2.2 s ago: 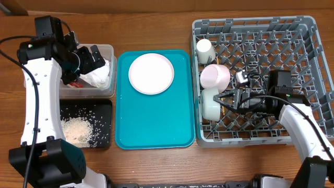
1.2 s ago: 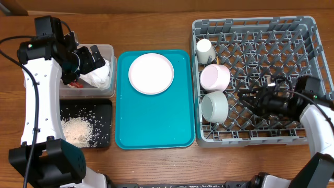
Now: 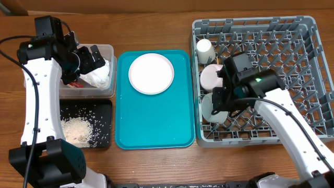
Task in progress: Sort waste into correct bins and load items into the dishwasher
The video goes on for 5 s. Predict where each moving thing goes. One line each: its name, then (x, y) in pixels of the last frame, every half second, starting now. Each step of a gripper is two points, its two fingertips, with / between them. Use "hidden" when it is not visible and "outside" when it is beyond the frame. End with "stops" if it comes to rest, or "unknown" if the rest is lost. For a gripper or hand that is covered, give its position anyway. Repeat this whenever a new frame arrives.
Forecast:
grey-green bowl: (214, 107) (217, 108) (219, 108) (220, 108) stops
pale pink plate: (151, 74) (151, 74) (151, 74) (151, 74) (151, 74) (151, 74) (151, 74) (151, 74) (152, 79) (153, 87) (153, 95)
robot's right gripper: (216, 105)/(216, 105) (223, 105)/(224, 105) (221, 96)/(225, 96) (213, 97)/(218, 97) (215, 107)/(219, 107) (217, 103)/(223, 103) (190, 73)/(195, 73) (143, 66)/(150, 63) (145, 82)/(152, 79) (151, 94)/(157, 92) (144, 115)/(149, 113)

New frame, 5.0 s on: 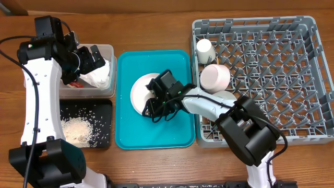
pale pink plate: (153, 95) (151, 103) (150, 106) (150, 106) (150, 106) (150, 107) (150, 111) (194, 59) (265, 56) (262, 68) (253, 68)
robot's right gripper: (144, 115)/(149, 113) (138, 124)/(143, 122) (159, 99)/(165, 95) (171, 95)/(178, 92) (171, 100)/(177, 97) (172, 103)/(175, 102) (172, 101)/(172, 101) (228, 51)/(228, 51) (294, 51)/(294, 51) (288, 66)/(288, 66) (269, 64)/(272, 64)

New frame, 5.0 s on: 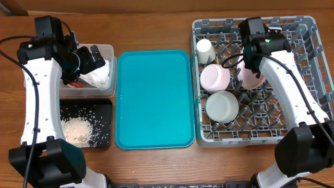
pale pink plate: (253, 68) (246, 54) (248, 52) (253, 51) stops
robot's right gripper: (269, 64)/(272, 64) (253, 61)/(257, 62) (250, 65)/(259, 65) (244, 56)/(261, 59) (220, 56)/(246, 61) (219, 57)/(245, 61) (237, 47)/(267, 51) (289, 84)/(328, 88) (279, 106)/(311, 110) (254, 100)/(280, 99) (242, 106)/(268, 106)

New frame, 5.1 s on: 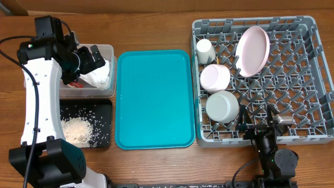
robot's left gripper: (81, 74)/(105, 62) (81, 74)/(105, 62) (81, 74)/(105, 62) (81, 74)/(105, 62) (81, 73)/(105, 61) (65, 70)/(95, 59) (84, 121)/(112, 112) (89, 107)/(113, 102) (93, 109)/(116, 107) (97, 109)/(125, 112) (86, 111)/(115, 110)

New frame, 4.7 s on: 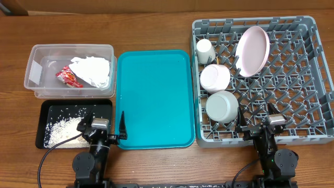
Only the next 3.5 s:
robot's left gripper: (94, 109)/(122, 112) (82, 113)/(111, 109) stops

